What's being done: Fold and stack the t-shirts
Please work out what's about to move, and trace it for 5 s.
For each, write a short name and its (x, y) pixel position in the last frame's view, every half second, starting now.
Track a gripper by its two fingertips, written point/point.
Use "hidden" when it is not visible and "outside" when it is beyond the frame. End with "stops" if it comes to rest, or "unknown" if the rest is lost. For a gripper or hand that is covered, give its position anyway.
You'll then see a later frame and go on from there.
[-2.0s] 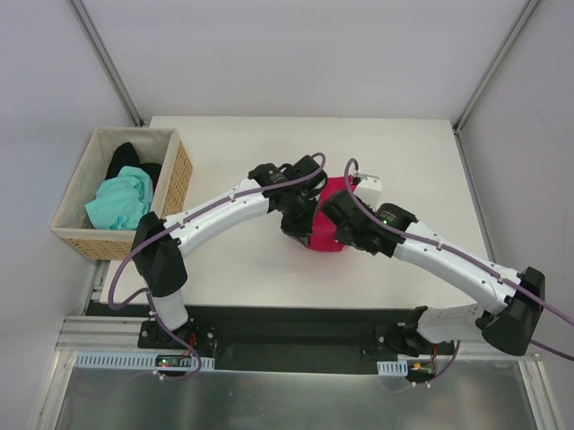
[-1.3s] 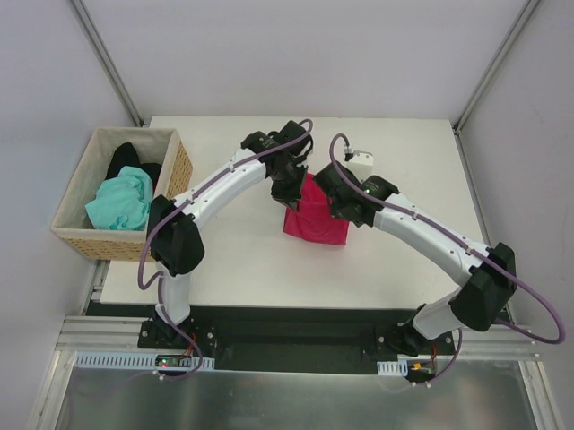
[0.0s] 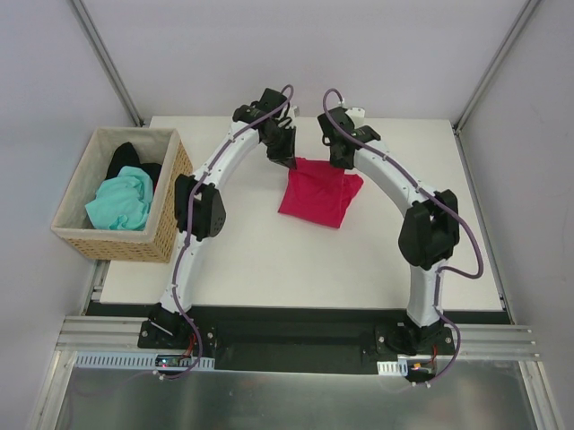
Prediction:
robot's left gripper: (294, 167)/(295, 167) (291, 170)/(293, 170) (288, 185)/(289, 185) (289, 182)/(290, 182) (292, 182)/(294, 181) (294, 184)/(298, 184) (298, 190)/(299, 190) (294, 199)/(295, 199) (289, 202)/(290, 202) stops
robot's right gripper: (347, 164)/(347, 164) (352, 164)/(352, 164) (352, 171)/(356, 171) (363, 163)/(370, 163) (361, 174)/(368, 174) (356, 168)/(363, 169) (350, 164)/(359, 165) (341, 162)/(350, 163) (330, 171)/(338, 172) (309, 178)/(316, 179) (308, 178)/(315, 179)

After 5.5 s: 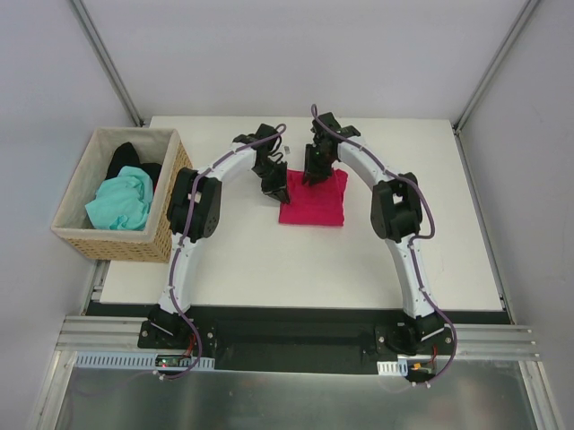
robot's left gripper: (289, 203)/(290, 202) (288, 205)/(289, 205) (289, 203)/(290, 203) (278, 189)/(297, 186) (274, 184)/(300, 181) (282, 165)/(296, 162) (283, 173)/(295, 170) (285, 178)/(293, 176) stops
robot's right gripper: (304, 183)/(310, 184) (305, 173)/(313, 175) (313, 155)/(323, 158) (321, 160)/(331, 163) (325, 163)/(330, 164) (335, 161)/(338, 162) stops

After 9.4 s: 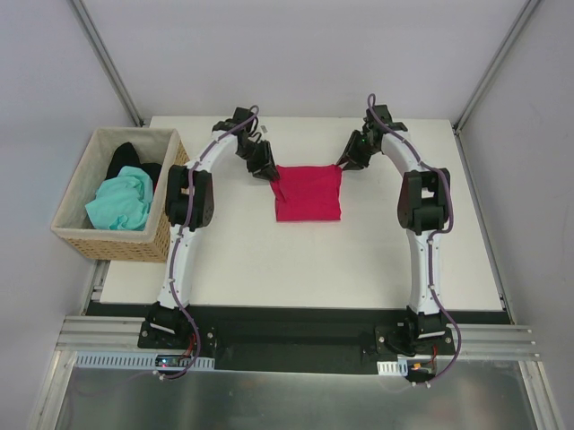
robot's left gripper: (274, 179)/(279, 177) (273, 174)/(280, 171) (278, 192)/(282, 191) (284, 197)/(288, 195) (286, 204)/(287, 203) (286, 200)/(287, 200) (282, 204)/(282, 203) (278, 205)/(283, 204) (274, 193)/(281, 191) (267, 186)/(274, 185) (261, 195)/(268, 193)
robot's right gripper: (338, 165)/(343, 169) (341, 163)/(346, 166) (332, 184)/(337, 186) (333, 180)/(338, 183) (336, 180)/(340, 182) (336, 180)/(340, 182) (337, 180)/(341, 182) (339, 179)/(343, 181) (338, 171)/(341, 172) (306, 178)/(308, 178) (289, 196)/(291, 197)

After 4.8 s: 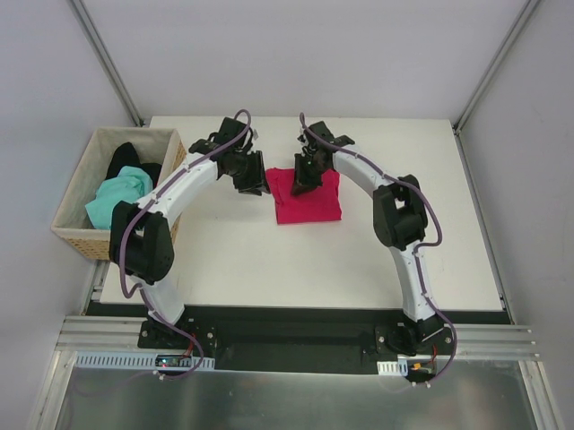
red t-shirt: (307, 194) (306, 195) (310, 192) (326, 191) (342, 195) (359, 199) (376, 203) (392, 207) (406, 211) (417, 213) (421, 214)
robot's right gripper: (292, 194)/(294, 194) (287, 193)/(289, 194) (294, 193)/(296, 193) (312, 188)/(313, 189) (329, 192)/(330, 192) (347, 197)/(347, 198) (361, 203)/(361, 203) (378, 205)/(378, 205) (392, 208)/(392, 208) (406, 212)/(406, 212) (410, 210)/(410, 210)

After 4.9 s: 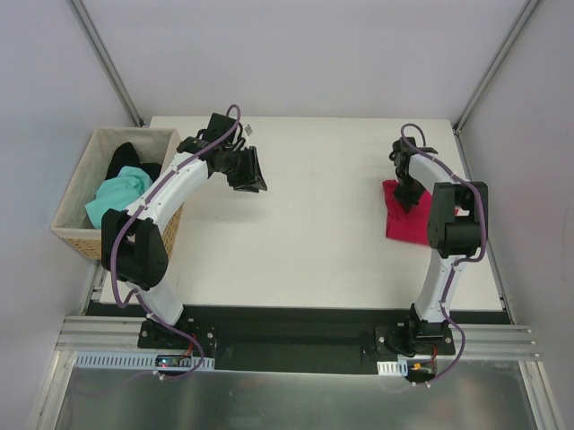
red t-shirt: (420, 214) (428, 215) (433, 215) (434, 214) (434, 214) (434, 214) (434, 214) (434, 214) (434, 214) (438, 215) (443, 217)
robot's left gripper: (260, 189)/(267, 187) (260, 189)/(267, 187) (260, 189)/(267, 187) (260, 189)/(267, 187) (258, 194)/(265, 192) (257, 196)/(264, 194) (256, 197)/(263, 195) (255, 202)/(262, 200) stops
robot's right gripper: (409, 210)/(409, 210) (420, 211)/(420, 211) (428, 210)/(428, 210) (429, 204)/(429, 204) (418, 193)/(419, 194) (391, 205)/(391, 205) (387, 218)/(387, 218) (391, 229)/(391, 229) (394, 233)/(394, 233) (400, 235)/(400, 235) (406, 240)/(406, 240)

